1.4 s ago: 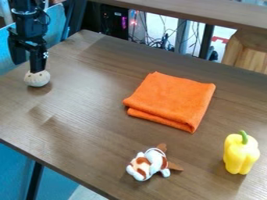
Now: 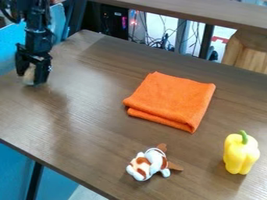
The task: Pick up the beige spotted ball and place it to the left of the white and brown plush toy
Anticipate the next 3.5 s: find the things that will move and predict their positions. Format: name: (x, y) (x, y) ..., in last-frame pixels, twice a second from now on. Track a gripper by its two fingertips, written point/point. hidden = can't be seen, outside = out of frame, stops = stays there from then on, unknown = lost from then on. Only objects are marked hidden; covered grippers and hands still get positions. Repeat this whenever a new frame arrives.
beige spotted ball: (34, 76) (40, 86) (46, 96) (53, 106) (66, 115) (78, 125) (87, 133) (91, 141)
black robot gripper: (22, 74)/(40, 83) (29, 85)/(45, 95) (37, 95)/(50, 106) (44, 104)/(56, 116) (51, 104)/(65, 117) (58, 104)/(74, 119) (67, 98)/(84, 113) (80, 84)/(97, 96)

